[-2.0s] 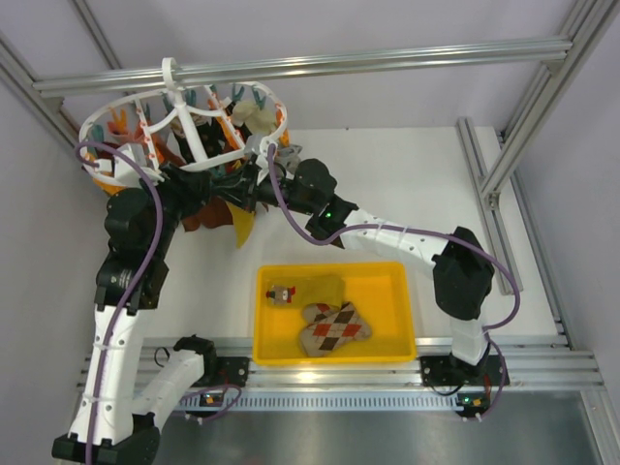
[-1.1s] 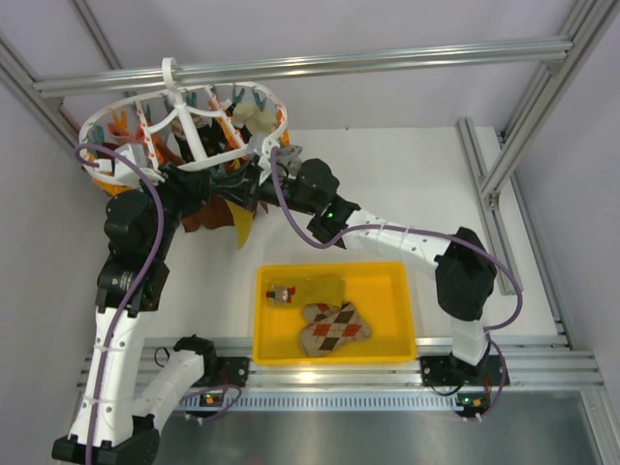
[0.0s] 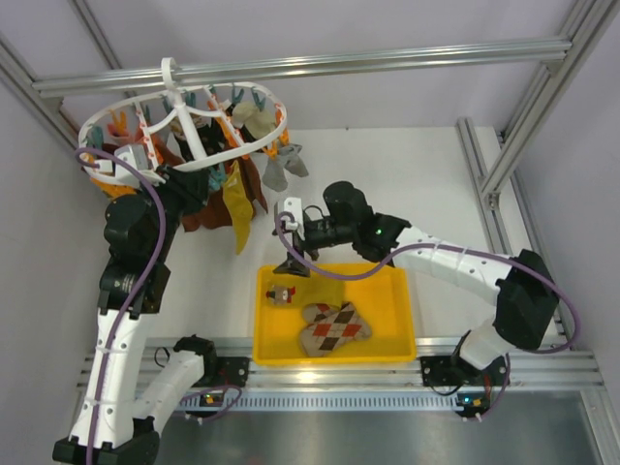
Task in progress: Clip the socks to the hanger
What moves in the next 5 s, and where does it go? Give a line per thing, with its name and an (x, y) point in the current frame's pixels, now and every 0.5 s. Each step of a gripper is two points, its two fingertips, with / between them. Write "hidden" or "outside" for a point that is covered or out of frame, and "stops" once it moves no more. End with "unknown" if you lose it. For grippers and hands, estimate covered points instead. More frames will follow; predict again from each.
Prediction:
yellow sock with bear motif: (308, 292) (308, 292) (308, 291) (310, 291) (258, 224) (241, 230) (240, 228) (241, 226) (241, 216) (239, 215) (236, 212)
robot's right gripper: (273, 269)/(272, 235) (289, 307)/(286, 284) (286, 303)/(285, 286) (285, 292)/(285, 291) (245, 205)/(245, 205) (230, 215)/(230, 214) (232, 213)/(232, 213) (233, 209)/(234, 208) (234, 197)/(234, 196) (231, 199)/(232, 198) (227, 192)/(227, 191)

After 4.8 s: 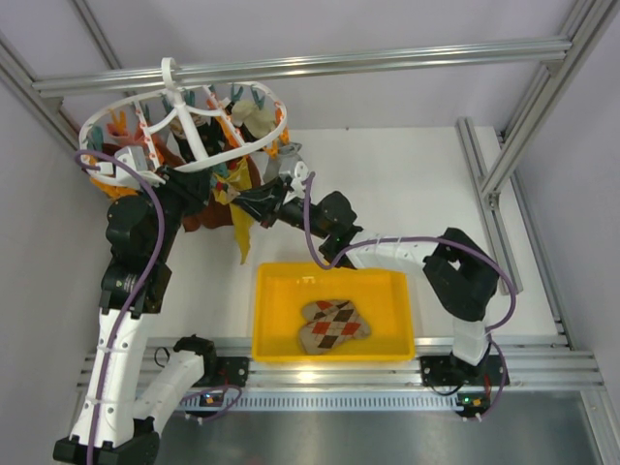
yellow sock with bear motif: (236, 213) (235, 211) (240, 206) (254, 197) (270, 188) (250, 200) (239, 211) (246, 210) stops
robot's left gripper: (201, 172)/(207, 169) (202, 173)/(208, 170) (194, 177)/(212, 168) (189, 190)/(212, 186) (183, 191)/(202, 186) (194, 186)/(204, 181) (197, 184)/(201, 182) (196, 187)/(201, 187) (199, 188)/(204, 188) (185, 188)/(202, 185) (183, 190)/(196, 185)
robot's right gripper: (228, 195)/(229, 194) (226, 192)/(226, 192) (227, 191)/(227, 190) (252, 173)/(252, 172) (266, 164)/(267, 164) (267, 187)/(271, 178) (249, 189)/(251, 178) (216, 207)/(215, 192) (202, 205)/(201, 188) (198, 200)/(198, 195) (195, 199)/(196, 194)

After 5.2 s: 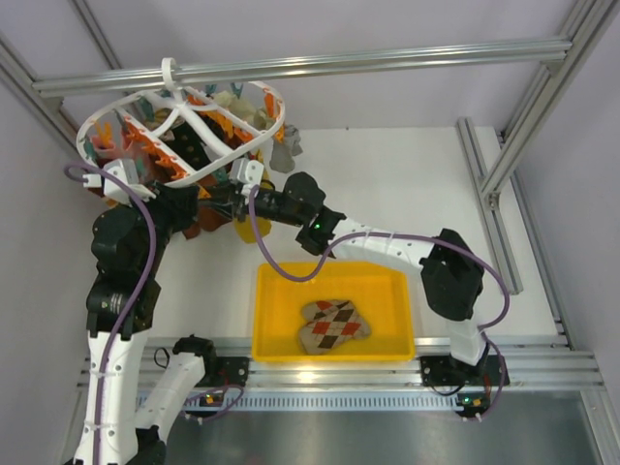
robot's right gripper: (196, 198)/(197, 193) (200, 204)/(201, 188) (200, 196)/(199, 194) (199, 196)/(199, 194) (201, 195)/(201, 193) (201, 193)/(202, 191) (202, 192)/(202, 191) (207, 225)/(209, 195) (277, 259)/(272, 228) (321, 326)/(311, 306) (327, 343)/(316, 328)

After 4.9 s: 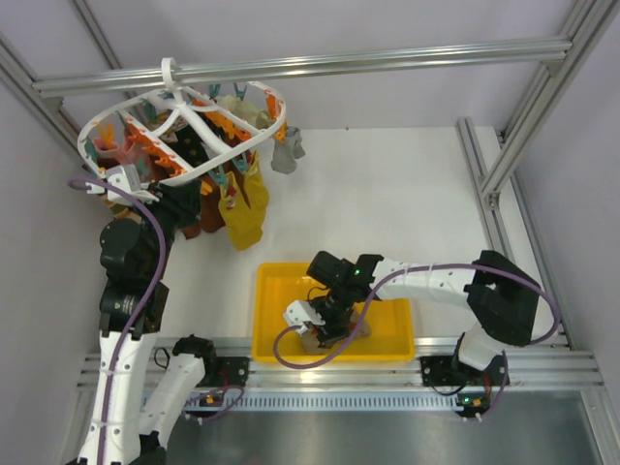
yellow sock with bear motif: (236, 212) (235, 210) (237, 210) (236, 210) (237, 206) (237, 204) (240, 206) (241, 206) (242, 206) (242, 203) (243, 200)
brown argyle sock: (333, 327) (330, 327) (318, 290) (321, 248) (255, 248) (225, 238) (229, 229) (230, 228) (230, 226) (229, 220) (230, 216)
second brown argyle sock: (331, 318) (330, 320) (308, 320) stops
robot's right gripper: (326, 345)/(314, 327) (322, 329)/(321, 329) (317, 271)/(317, 270) (315, 231)/(315, 230) (251, 237)/(251, 236) (221, 226)/(221, 226) (227, 215)/(227, 214) (226, 218)/(226, 217) (227, 213)/(227, 213) (224, 207)/(224, 206) (223, 201)/(223, 201)

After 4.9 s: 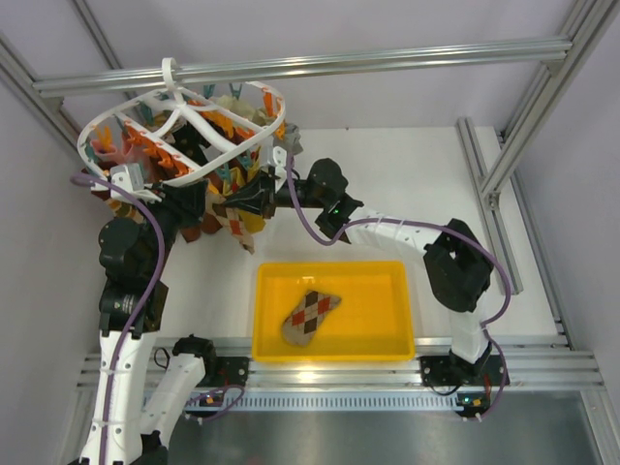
yellow sock with bear motif: (242, 201) (250, 192) (256, 189) (260, 190) (254, 198) (253, 201) stops
brown argyle sock: (229, 217) (238, 207) (250, 199) (256, 200) (241, 214) (227, 220) (223, 215) (221, 211) (230, 209) (234, 209) (234, 212)
robot's left gripper: (198, 182)/(204, 181) (196, 185)/(211, 183) (170, 196)/(185, 193) (182, 201)/(195, 198) (190, 193)/(191, 192) (189, 192)/(190, 192) (189, 193)/(190, 192) (191, 193)/(192, 192) (183, 207)/(204, 204) (186, 197)/(207, 196) (186, 187)/(199, 185)
robot's right gripper: (223, 201)/(223, 201) (229, 191)/(229, 191) (244, 179)/(244, 178) (249, 181)/(249, 181) (255, 198)/(255, 187) (229, 204)/(227, 188) (209, 212)/(209, 198) (202, 210)/(202, 196) (197, 201)/(197, 198) stops

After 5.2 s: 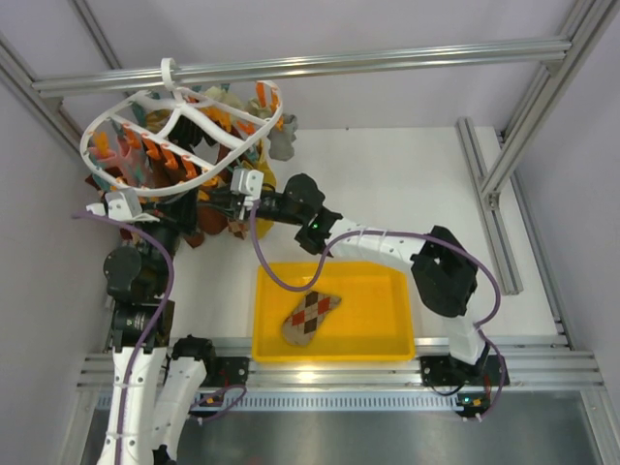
brown argyle sock: (234, 213) (235, 224) (235, 234) (235, 230) stops
second brown argyle sock: (309, 317) (309, 317) (309, 317) (309, 317) (309, 317) (307, 316) (306, 315) (302, 311) (303, 309) (321, 302) (330, 298)
robot's right gripper: (197, 201)/(197, 197) (220, 247)/(220, 212) (300, 301)/(284, 272) (305, 330)/(290, 317) (302, 329)/(301, 328) (299, 322)/(299, 321) (300, 320)/(299, 319) (295, 314)/(294, 312) (295, 312)/(294, 311) (307, 301)/(306, 301) (319, 301)/(319, 300)

